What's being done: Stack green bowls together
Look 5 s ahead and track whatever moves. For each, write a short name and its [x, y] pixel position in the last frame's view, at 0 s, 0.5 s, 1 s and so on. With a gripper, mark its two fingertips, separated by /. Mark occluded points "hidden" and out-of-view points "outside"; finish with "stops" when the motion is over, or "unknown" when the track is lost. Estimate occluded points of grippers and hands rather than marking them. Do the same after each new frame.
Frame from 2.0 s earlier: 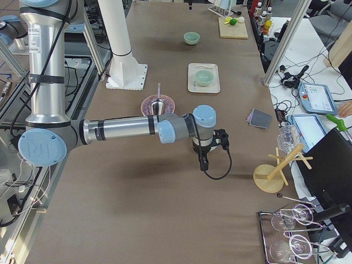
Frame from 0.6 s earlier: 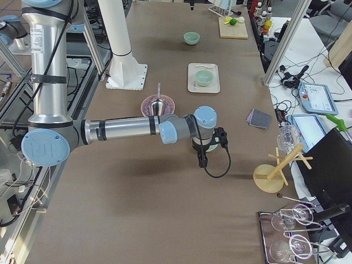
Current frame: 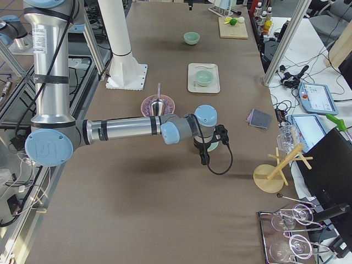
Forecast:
green bowl: [205, 142] [205, 142] [205, 142] [205, 142] [205, 142] hidden hidden hidden [207, 80] [206, 77] [205, 74]
robot's left gripper: [191, 6]/[190, 10] [191, 9]/[190, 12] [191, 14]/[191, 17] [191, 17]/[191, 20] [192, 18]/[192, 21] [192, 19]/[192, 22] [191, 21]/[192, 24] [190, 26]/[190, 30] [191, 30]/[191, 34] [191, 34]/[191, 35] [191, 36]/[191, 36]
robot's right gripper: [198, 146]/[203, 162] [205, 143]/[210, 158] [209, 138]/[215, 152] [210, 137]/[215, 150] [210, 143]/[215, 155] [210, 147]/[212, 152] [212, 141]/[212, 142] [221, 119]/[221, 120] [219, 100]/[219, 101] [214, 87]/[214, 88] [210, 78]/[209, 79]

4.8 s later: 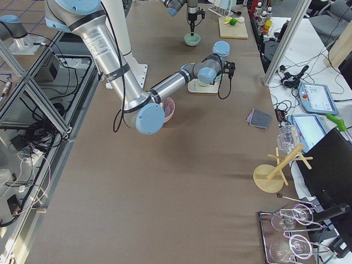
green bowl: [192, 39] [195, 43] [198, 46] [200, 49] [201, 52] [203, 55] [204, 61] [205, 68] [205, 73] stops
robot's left gripper: [191, 35]/[191, 35] [194, 37]/[194, 37] [198, 42]/[198, 43] [200, 46]/[200, 46] [201, 47]/[201, 47] [200, 50]/[200, 51] [199, 59]/[199, 59] [201, 62]/[201, 62] [201, 61]/[204, 63] [196, 47]/[198, 52] [199, 24]/[197, 31]
robot's right gripper: [211, 82]/[211, 82] [208, 76]/[208, 77] [205, 79]/[205, 79] [202, 81]/[202, 81] [203, 78]/[203, 82] [215, 79]/[213, 91] [218, 92]/[218, 105] [217, 97]/[217, 110] [217, 98]/[216, 111] [218, 102]/[218, 116] [220, 120]/[223, 134]

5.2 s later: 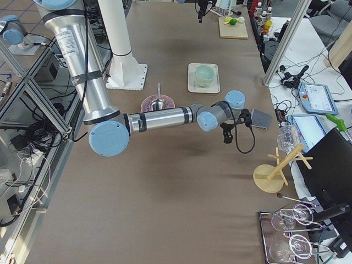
robot's left gripper: [203, 15]/[200, 22] outside/[203, 5] outside outside outside outside outside outside outside stops
robot's right gripper: [222, 127]/[226, 142] [226, 139]/[230, 154] [226, 146]/[231, 162] [226, 146]/[231, 162] [226, 147]/[231, 162] [226, 147]/[231, 163] [226, 147]/[232, 162] [227, 141]/[232, 156] [225, 137]/[230, 151] [225, 134]/[230, 148] [225, 133]/[230, 147]

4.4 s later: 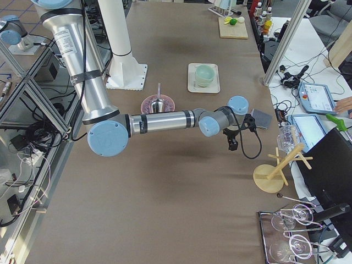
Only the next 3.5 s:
robot's left gripper: outside outside outside outside outside/[205, 2] outside/[204, 3] stops
robot's right gripper: [225, 134]/[230, 149] [225, 133]/[230, 148] [226, 129]/[231, 143] [229, 123]/[234, 137] [228, 122]/[233, 136] [226, 120]/[232, 135] stops

